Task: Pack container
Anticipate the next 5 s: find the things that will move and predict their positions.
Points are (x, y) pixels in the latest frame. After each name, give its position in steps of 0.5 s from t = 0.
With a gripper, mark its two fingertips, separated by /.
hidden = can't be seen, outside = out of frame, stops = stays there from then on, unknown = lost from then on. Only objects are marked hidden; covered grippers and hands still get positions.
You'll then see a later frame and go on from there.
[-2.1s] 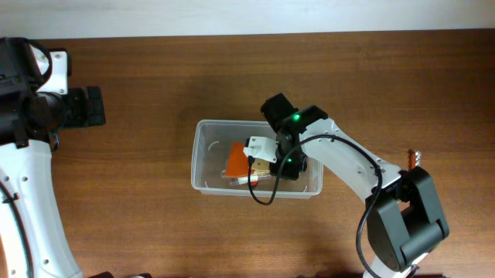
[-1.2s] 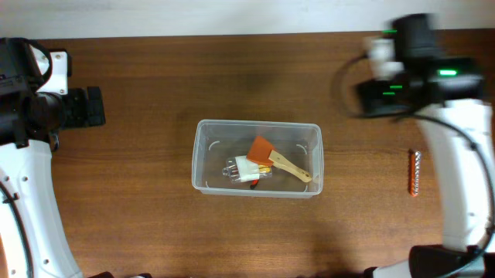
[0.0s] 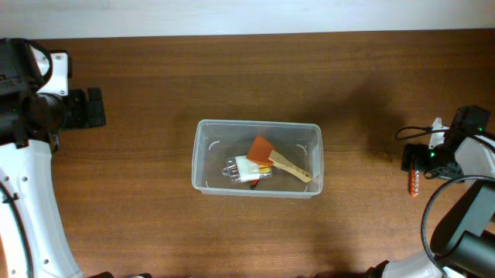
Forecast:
orange rail of metal sockets: (415, 172) (415, 172) (415, 172) (415, 172) (415, 172) (414, 172) (414, 171) (407, 158) (360, 127) (272, 141) (280, 153)
robot's right gripper: (404, 165)/(440, 173) (398, 167)/(433, 175) (393, 167)/(427, 175) (399, 168)/(423, 175) (406, 172)/(419, 176) (408, 172)/(416, 175) (410, 173)/(414, 174) (403, 167)/(405, 168) (350, 102)/(352, 101) (273, 145)/(274, 143) (277, 162)/(279, 142)

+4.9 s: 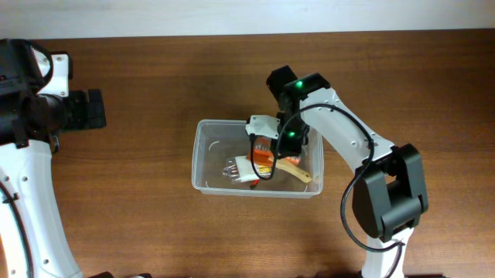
orange rail of metal sockets: (278, 154) (286, 147) stops
clear pack of colored tools with white label: (247, 169) (239, 175) stops
robot's left gripper: (52, 110)/(103, 106) (52, 110)/(103, 106) (56, 107)/(107, 104) (110, 39)/(157, 50) (113, 78)/(158, 88) (108, 149)/(155, 154) (94, 162)/(143, 161) (110, 201)/(153, 203) (113, 213)/(155, 216) stops
robot's right gripper: (277, 157)/(278, 147) (277, 162)/(284, 132) (357, 75)/(373, 64) (418, 49)/(468, 44) (400, 96)/(445, 88) (361, 173)/(406, 161) (360, 185)/(404, 174) (360, 185)/(404, 174) (352, 198)/(397, 185) (350, 168)/(392, 165) (350, 169)/(391, 169)

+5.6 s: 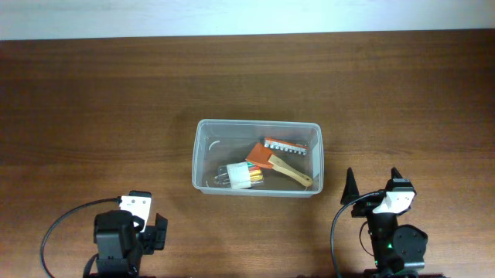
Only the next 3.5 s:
robot's left gripper: (113, 213)/(155, 217) (117, 208)/(159, 212) (120, 172)/(165, 174) (113, 181)/(155, 173) (125, 178)/(167, 176) (133, 176)/(175, 178) stops

